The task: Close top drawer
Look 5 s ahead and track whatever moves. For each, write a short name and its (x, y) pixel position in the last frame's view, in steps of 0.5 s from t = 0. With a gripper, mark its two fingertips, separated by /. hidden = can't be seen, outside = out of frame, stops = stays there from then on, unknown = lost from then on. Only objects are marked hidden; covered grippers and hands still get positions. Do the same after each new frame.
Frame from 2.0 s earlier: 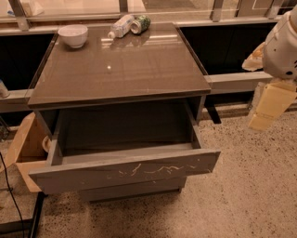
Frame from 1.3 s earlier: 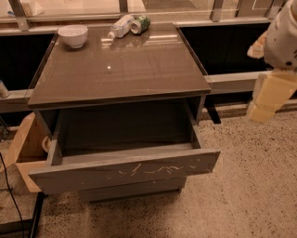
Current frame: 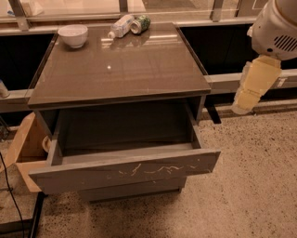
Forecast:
yellow-fingered robot gripper: (239, 112)/(248, 33) (235, 145)/(241, 67) (231, 178)/(234, 101) (230, 197)/(232, 120) (227, 213)/(228, 136) (223, 228)/(224, 153) (222, 234)/(223, 160) (218, 219)/(217, 174) (216, 205)/(215, 185) (215, 197)/(216, 192) (215, 197)/(216, 192)

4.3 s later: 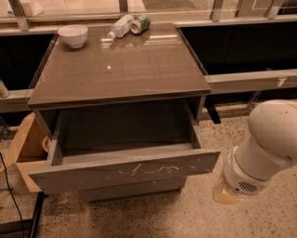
yellow-fingered robot gripper: (215, 197)/(216, 192) (215, 197)/(216, 192) (214, 201)/(214, 195) (211, 211)/(212, 206) (208, 232)/(208, 226) (206, 222)/(206, 216) (202, 203)/(202, 197) (201, 204)/(201, 198) (200, 203)/(200, 197) (198, 192)/(197, 186) (195, 181)/(194, 176)

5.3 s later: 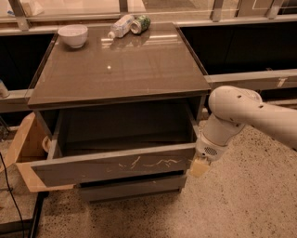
gray wooden drawer: (124, 142) (124, 142) (124, 142) (124, 138) (123, 134) (123, 133) (123, 131) (123, 129) (123, 127) stops
yellow-fingered robot gripper: (193, 174)/(192, 169) (193, 175)/(192, 170) (192, 173)/(191, 168) (187, 165)/(187, 160) (180, 150)/(180, 145) (179, 156)/(179, 150) (178, 156)/(178, 151) (177, 154)/(177, 149) (176, 151)/(176, 146) (171, 146)/(171, 141) (166, 140)/(166, 135)

